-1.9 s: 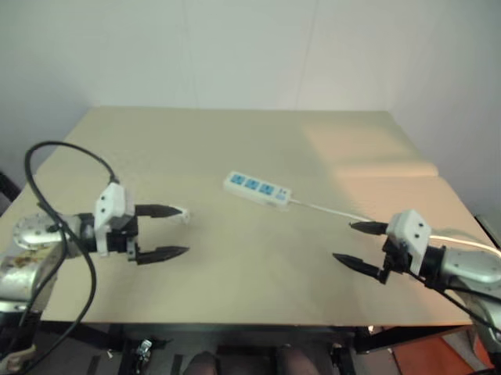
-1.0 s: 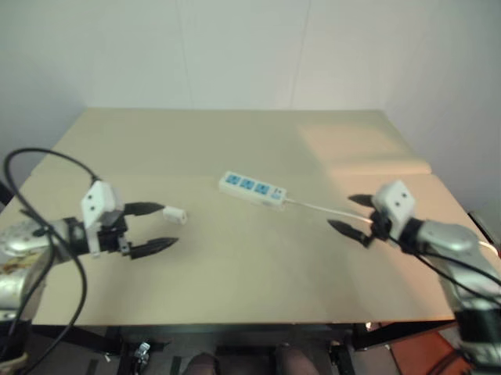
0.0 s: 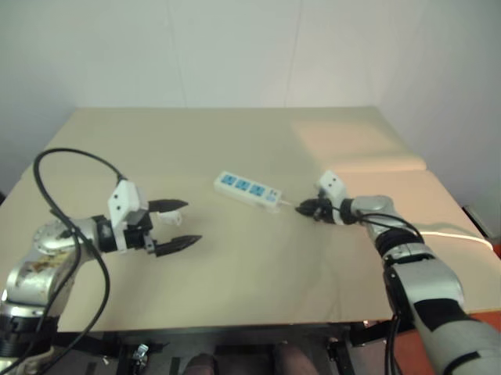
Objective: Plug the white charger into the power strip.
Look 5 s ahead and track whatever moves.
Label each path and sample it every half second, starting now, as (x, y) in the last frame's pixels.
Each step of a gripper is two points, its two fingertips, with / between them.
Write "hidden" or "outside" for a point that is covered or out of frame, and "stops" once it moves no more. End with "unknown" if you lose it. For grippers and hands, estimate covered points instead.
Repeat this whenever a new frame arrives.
white power strip with blue sockets: (248, 191) (255, 207) (262, 220) (262, 220) (262, 220) (263, 219) (259, 224) (247, 239) (233, 244) stops
left gripper: (189, 204)/(202, 237) (193, 204)/(205, 237) (196, 202)/(206, 235) (196, 203)/(206, 236) (195, 205)/(204, 238) (192, 204)/(203, 238) (188, 200)/(199, 230) (180, 197)/(189, 218) (169, 195)/(175, 216) (168, 203)/(163, 225) (171, 210)/(165, 231)
right gripper: (300, 204)/(294, 209) (309, 220)/(303, 226) (315, 231)/(308, 245) (304, 216)/(289, 233) (293, 214)/(276, 233) (289, 218)/(272, 236) (285, 221)/(271, 241) (275, 230)/(267, 255) (262, 232)/(255, 259) stops

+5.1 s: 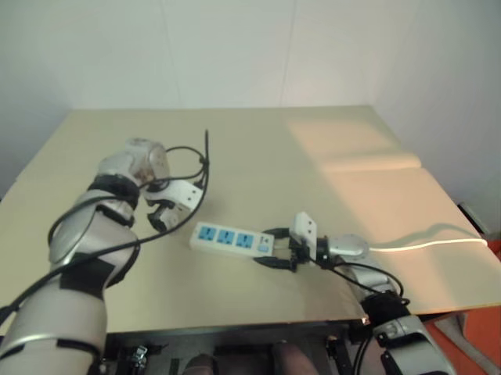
white power strip with blue sockets: (232, 241) (233, 241) (236, 241) (232, 248) (224, 251) (223, 252) (223, 252) (223, 252) stops
white charger: (165, 217) (169, 220) (185, 214) (214, 194) (241, 235) (237, 241) (233, 240) (235, 242) (236, 247) (236, 250) (236, 252)
left gripper: (172, 211)/(166, 232) (172, 216)/(171, 232) (189, 210)/(188, 225) (224, 182)/(225, 195) (250, 223)/(252, 234) (247, 230)/(248, 242) (243, 228)/(243, 240) (244, 230)/(245, 242) (245, 238)/(246, 250) (244, 239)/(246, 253) (244, 241)/(245, 255)
right gripper: (261, 232)/(253, 259) (262, 232)/(253, 259) (266, 233)/(257, 259) (261, 236)/(255, 264) (254, 237)/(248, 266) (253, 237)/(247, 266) (253, 237)/(247, 266) (252, 238)/(247, 267) stops

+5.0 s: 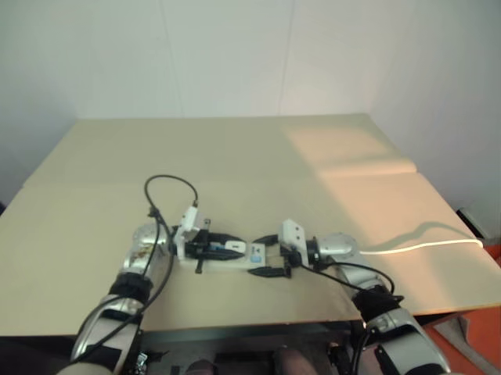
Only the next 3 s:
white power strip with blue sockets: (222, 256) (222, 257) (221, 256) (228, 255) (230, 255) stops
white charger: (236, 252) (235, 252) (234, 252) (241, 252) (243, 252) stops
left gripper: (244, 241)/(245, 255) (242, 232)/(242, 266) (211, 214)/(207, 251) (180, 217)/(176, 256) (158, 233)/(153, 276) (144, 228)/(142, 269) (135, 227)/(132, 268)
right gripper: (252, 242)/(247, 271) (251, 243)/(247, 272) (251, 243)/(246, 273) (274, 242)/(271, 276) (326, 241)/(326, 280) (325, 237)/(319, 275) (327, 239)/(321, 277)

